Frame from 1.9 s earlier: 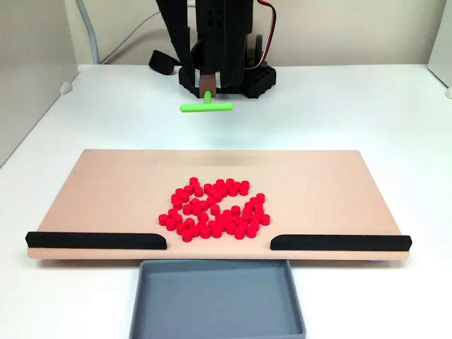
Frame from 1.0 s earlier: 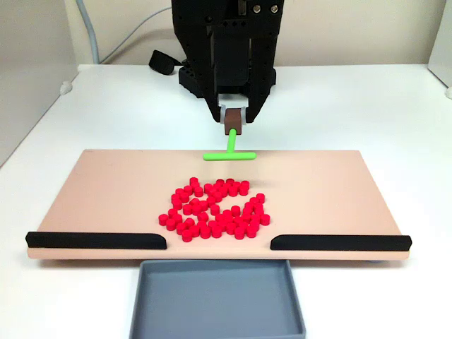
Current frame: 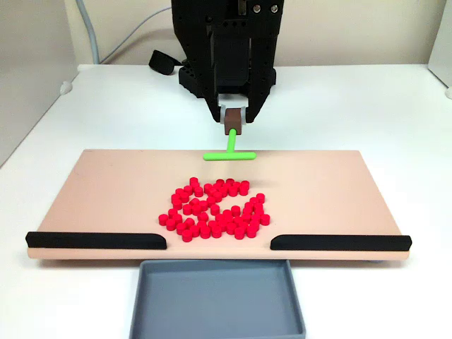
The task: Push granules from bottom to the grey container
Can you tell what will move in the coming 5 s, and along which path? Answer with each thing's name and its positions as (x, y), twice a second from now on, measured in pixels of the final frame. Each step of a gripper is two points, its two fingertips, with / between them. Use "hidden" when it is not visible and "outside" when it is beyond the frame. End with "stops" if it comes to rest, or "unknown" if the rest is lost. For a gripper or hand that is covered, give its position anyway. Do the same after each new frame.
green T-shaped pusher with brown handle: (232, 137) (232, 137) (228, 130) (225, 130) (223, 140) (222, 151) (221, 157) (220, 160) (219, 164) (219, 168) (218, 173)
gripper: (243, 125)/(233, 125) (243, 125)/(233, 125) (243, 123)/(233, 122) (235, 112)/(226, 112) (230, 124)/(221, 123) (230, 137)/(221, 137) (228, 147)/(219, 147) (228, 149)/(219, 149) (227, 155)/(217, 155) (226, 159)/(216, 159) (226, 165)/(217, 164)

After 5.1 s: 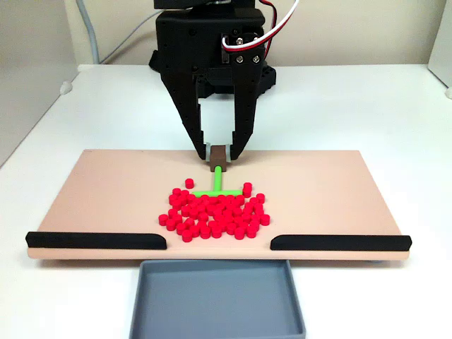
green T-shaped pusher with brown handle: (218, 174) (218, 178) (218, 181) (217, 182) (216, 183) (216, 168) (218, 149) (222, 124) (224, 110) stops
gripper: (226, 165)/(216, 165) (227, 170)/(217, 169) (227, 173)/(216, 173) (227, 172)/(217, 172) (227, 173)/(216, 172) (227, 171)/(216, 171) (228, 135)/(217, 134) (230, 108)/(220, 108) (235, 98)/(224, 98) stops

